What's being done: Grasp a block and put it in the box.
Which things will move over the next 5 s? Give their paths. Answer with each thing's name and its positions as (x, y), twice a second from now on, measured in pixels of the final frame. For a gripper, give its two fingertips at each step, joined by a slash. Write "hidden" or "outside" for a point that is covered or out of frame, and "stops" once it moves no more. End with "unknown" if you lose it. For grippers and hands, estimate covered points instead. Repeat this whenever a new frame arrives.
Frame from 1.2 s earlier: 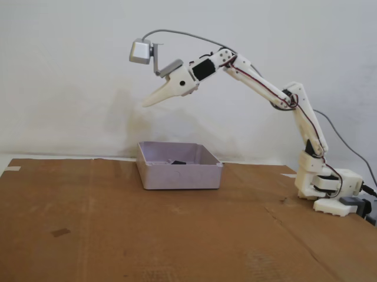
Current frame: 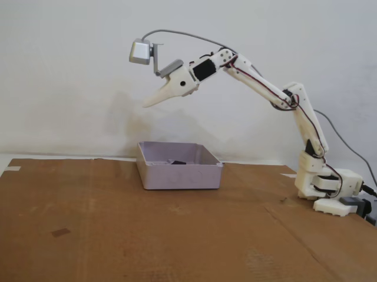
gripper: (144, 103)/(144, 103) (157, 87)/(157, 87) (183, 98)/(183, 98) (210, 111)/(210, 111) (231, 128)/(231, 128) (243, 139)/(243, 139) (247, 147)/(247, 147) (251, 158)/(251, 158) (253, 177)/(253, 177) (257, 190)/(257, 190) (262, 196)/(262, 196)

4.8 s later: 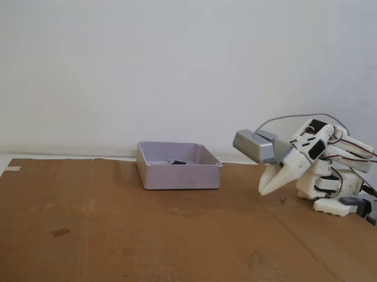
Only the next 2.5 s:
gripper: (258, 191)/(258, 191) (269, 201)/(269, 201) stops

